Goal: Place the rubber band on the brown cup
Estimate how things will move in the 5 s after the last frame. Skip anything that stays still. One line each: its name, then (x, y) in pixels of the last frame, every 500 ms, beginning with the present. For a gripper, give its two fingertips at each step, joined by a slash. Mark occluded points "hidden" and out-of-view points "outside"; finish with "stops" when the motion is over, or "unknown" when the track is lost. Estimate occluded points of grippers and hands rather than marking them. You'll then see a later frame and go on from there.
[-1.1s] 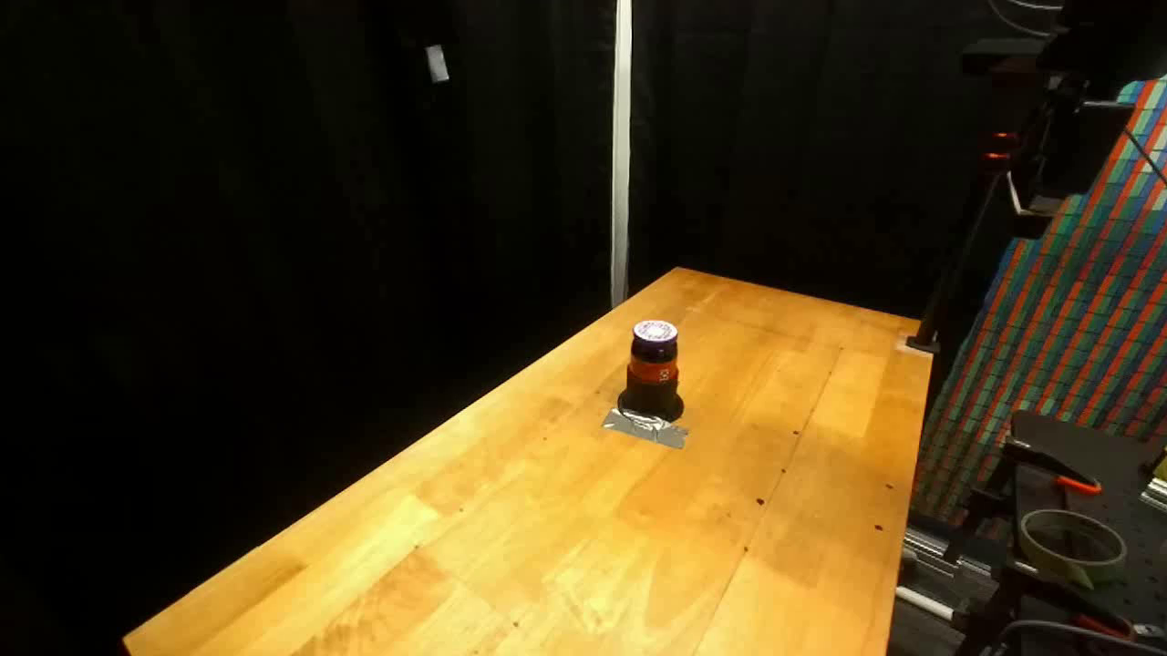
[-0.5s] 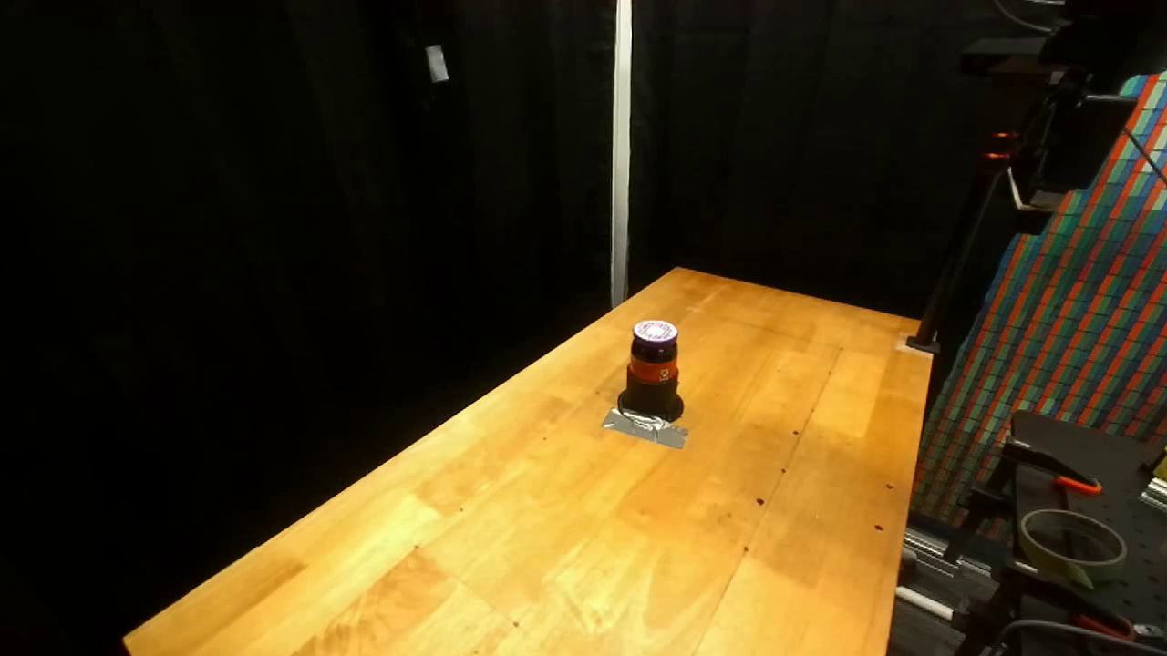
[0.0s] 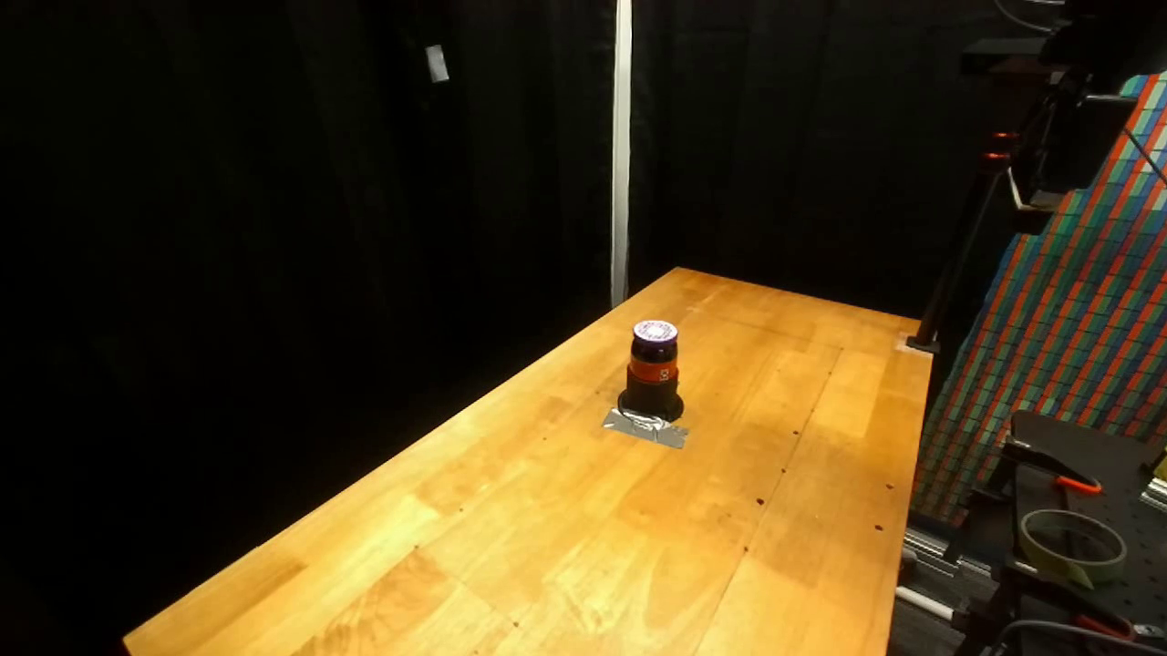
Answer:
thin rubber band: hidden hidden hidden hidden (636, 287) (630, 315) (642, 327) (653, 334) (665, 341) stops
gripper: (1006, 195)/(1018, 228) (1004, 196)/(1015, 229) (899, 203)/(890, 233) (734, 240)/(697, 265) (653, 283)/(611, 305) (649, 313)/(609, 336) (665, 327)/(627, 351) (673, 334)/(637, 357) (695, 340)/(660, 363) (696, 356)/(673, 372) (692, 370)/(689, 372)

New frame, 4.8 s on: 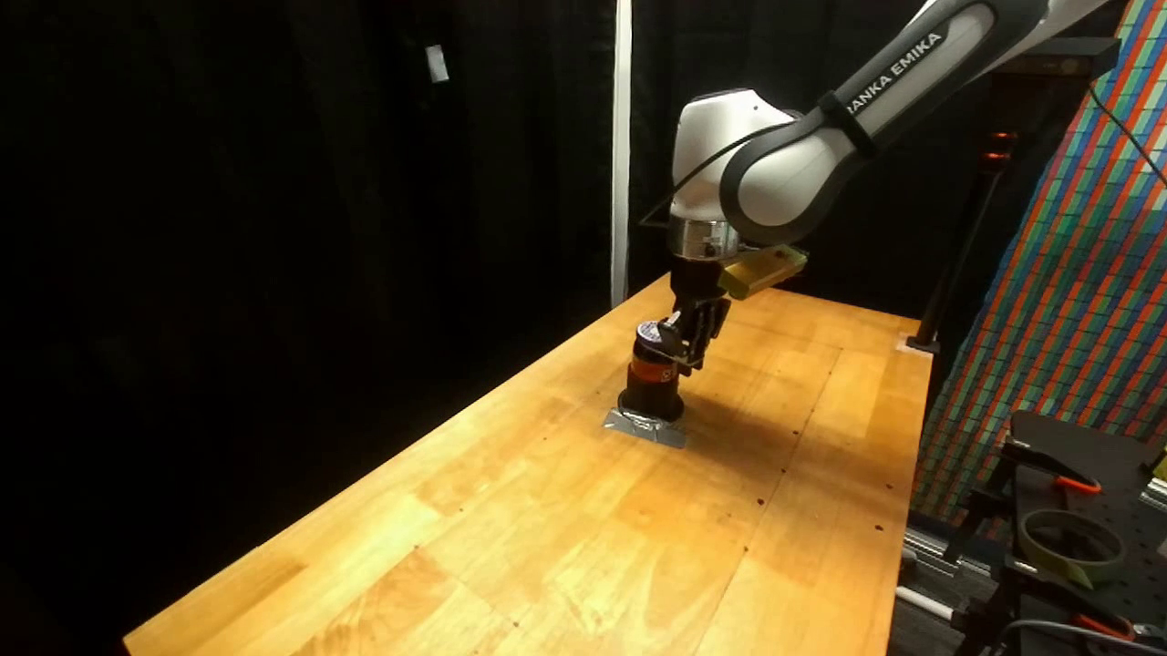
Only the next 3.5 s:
gripper: (695, 366)/(684, 373) (693, 363)/(690, 364) (701, 311)/(698, 312) (704, 341)/(700, 341) (703, 354)/(700, 354) (702, 346)/(697, 345) (718, 355)/(706, 355) (716, 348)/(692, 348)

